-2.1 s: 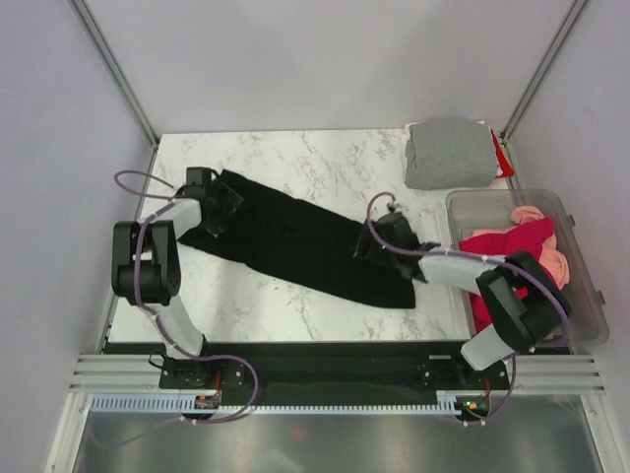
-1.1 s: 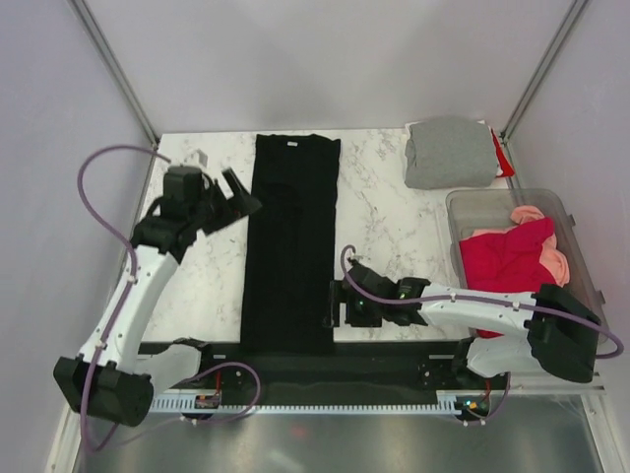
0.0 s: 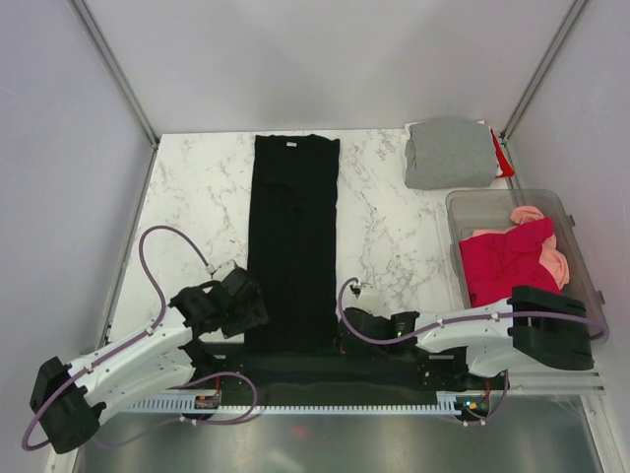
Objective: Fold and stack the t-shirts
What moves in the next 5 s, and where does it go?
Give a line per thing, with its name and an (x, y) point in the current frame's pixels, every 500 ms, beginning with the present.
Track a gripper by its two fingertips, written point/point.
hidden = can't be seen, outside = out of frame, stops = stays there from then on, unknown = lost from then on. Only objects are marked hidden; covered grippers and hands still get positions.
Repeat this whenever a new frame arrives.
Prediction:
black t-shirt: (292, 243) (294, 239) (297, 237) (298, 237) (298, 230) (298, 216) (297, 203) (297, 201) (297, 201) (297, 201) (295, 196)
robot's left gripper: (245, 328)/(268, 318) (250, 342)/(271, 334) (256, 341)/(270, 335) (259, 339)/(269, 334) (269, 323)/(269, 323) (264, 264)/(264, 264) (261, 221)/(261, 221) (252, 222)/(274, 208) (237, 248)/(260, 235) (249, 271)/(268, 258) (264, 258)/(267, 256)
robot's right gripper: (335, 343)/(335, 343) (331, 320)/(331, 320) (338, 316)/(338, 316) (340, 313)/(340, 313) (342, 317)/(342, 317) (338, 252)/(338, 252) (335, 213)/(335, 213) (325, 201)/(346, 204) (320, 217)/(341, 218) (337, 261)/(356, 264) (337, 262)/(337, 262)

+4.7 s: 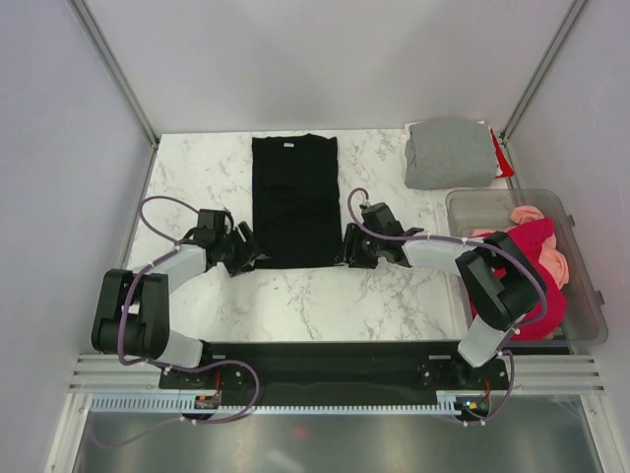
black t-shirt: (297, 201) (293, 192) (294, 214) (298, 245) (300, 239) (298, 228) (298, 213) (299, 205) (299, 204) stops
robot's left gripper: (253, 267)/(269, 256) (266, 229)/(266, 229) (261, 279)/(261, 279) (259, 298)/(259, 298) (254, 266)/(254, 266) (260, 214)/(260, 214) (267, 180)/(267, 180) (255, 166)/(272, 149) (248, 163)/(266, 150) (270, 174)/(285, 164) (279, 171)/(292, 164)
robot's right gripper: (336, 262)/(349, 265) (335, 238)/(335, 238) (348, 279)/(348, 279) (348, 320)/(348, 320) (346, 253)/(346, 253) (350, 215)/(350, 215) (349, 194)/(349, 194) (344, 163)/(365, 169) (347, 216)/(368, 223) (361, 245)/(382, 249) (369, 270)/(390, 274)

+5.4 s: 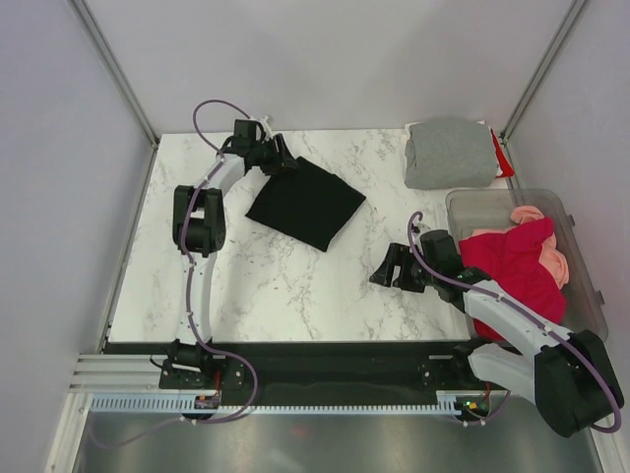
black t-shirt: (306, 203) (316, 206) (328, 210) (319, 197) (311, 183) (315, 186) (309, 207) (296, 235) (296, 235) (295, 236) (292, 240)
robot's left gripper: (289, 170)/(300, 166) (308, 169)/(308, 169) (334, 170)/(334, 170) (306, 146)/(308, 145) (282, 164)/(295, 155) (322, 182)/(339, 179) (314, 228)/(331, 226) (247, 223)/(271, 220) (235, 262)/(259, 260) stops
robot's right gripper: (371, 279)/(391, 283) (371, 283)/(391, 286) (372, 280)/(392, 283) (373, 282)/(393, 285) (369, 273)/(389, 278) (373, 269)/(391, 274) (377, 272)/(397, 277) (356, 231)/(380, 235) (318, 181)/(341, 177) (319, 196)/(339, 194) (307, 218)/(325, 215)

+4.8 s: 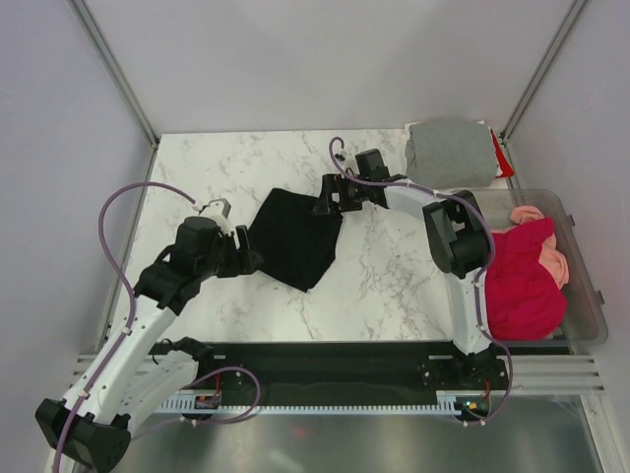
black t-shirt: (293, 238) (290, 241) (287, 245) (319, 180) (355, 146) (411, 138) (430, 146) (454, 161) stops
robot's right gripper: (315, 213)/(334, 211) (305, 221)/(323, 217) (316, 231)/(316, 231) (332, 153)/(332, 153) (369, 111)/(369, 111) (431, 104)/(431, 104) (464, 128)/(464, 128) (495, 159)/(503, 175) (483, 148)/(504, 170) (436, 114)/(466, 126) (395, 139)/(425, 141)

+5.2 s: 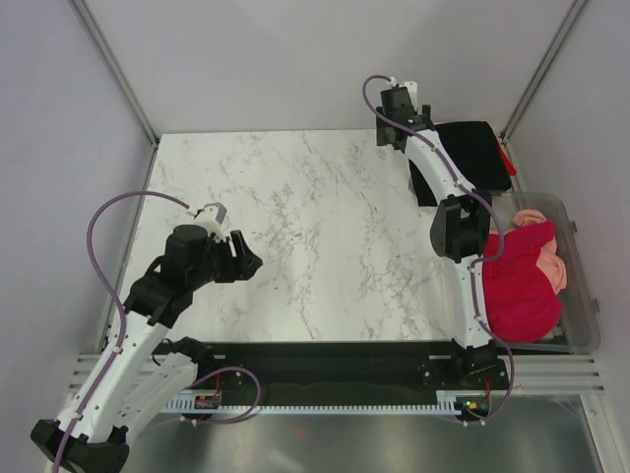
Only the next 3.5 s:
robot's right gripper: (391, 140)/(421, 139) (399, 142)/(419, 139) (419, 136)/(419, 136) (430, 114)/(430, 114) (416, 132)/(432, 135) (436, 60)/(470, 72) (421, 213)/(450, 225) (417, 235)/(444, 247)

